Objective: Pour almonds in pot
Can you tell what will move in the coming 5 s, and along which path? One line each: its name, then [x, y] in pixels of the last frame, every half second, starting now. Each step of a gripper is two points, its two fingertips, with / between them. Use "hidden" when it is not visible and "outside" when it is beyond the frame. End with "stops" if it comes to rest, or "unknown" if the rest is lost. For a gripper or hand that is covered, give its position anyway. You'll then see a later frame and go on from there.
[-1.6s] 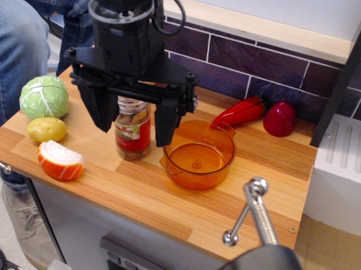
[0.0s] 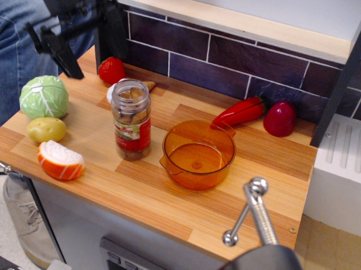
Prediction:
glass almond jar with red label: [133, 123] [133, 123] [134, 123] [133, 132] [145, 121] [157, 90] [164, 66] [171, 67] [181, 69] [186, 71] [187, 73]
black robot gripper: [78, 78]/[120, 58] [84, 96]/[122, 74] [100, 114]/[136, 91] [110, 138]/[150, 119] [124, 132]/[161, 110] [138, 105]/[170, 83] [148, 82]/[176, 61] [154, 78]/[183, 58] [164, 77]/[195, 59] [169, 79]/[200, 62] [170, 81]/[201, 64]

